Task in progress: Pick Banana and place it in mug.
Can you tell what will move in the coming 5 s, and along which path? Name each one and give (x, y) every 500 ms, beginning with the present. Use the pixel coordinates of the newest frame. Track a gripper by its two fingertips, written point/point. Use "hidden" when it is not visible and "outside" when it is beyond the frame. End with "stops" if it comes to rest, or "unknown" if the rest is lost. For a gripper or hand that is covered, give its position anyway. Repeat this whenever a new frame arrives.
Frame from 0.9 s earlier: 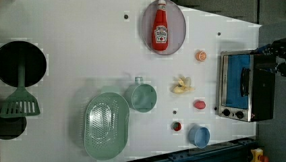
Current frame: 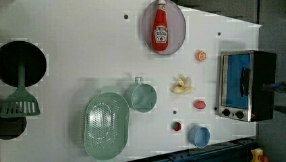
peeled yellow toy banana: (183, 85) (183, 85) (183, 85) (183, 85) (179, 88) (181, 88) (201, 92) (224, 96) (214, 99) (185, 102) (156, 105)
black robot gripper: (262, 86)/(261, 89) (229, 86)/(227, 88) (197, 85)/(196, 88) (186, 84)/(185, 86) (177, 84)/(176, 86) (181, 83)/(181, 86) (203, 87)/(203, 89) (227, 91)/(227, 93) (217, 94)/(217, 97) (188, 97)/(188, 99) (159, 100)/(159, 102)

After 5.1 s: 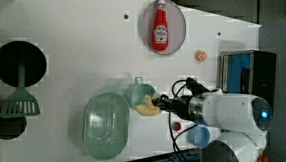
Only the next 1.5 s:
peeled yellow toy banana: (149, 106) (143, 106) (143, 98) (143, 98)
black robot gripper: (152, 100)/(152, 103) (145, 102)/(158, 111) (158, 90)/(174, 102) (207, 79)/(220, 98)

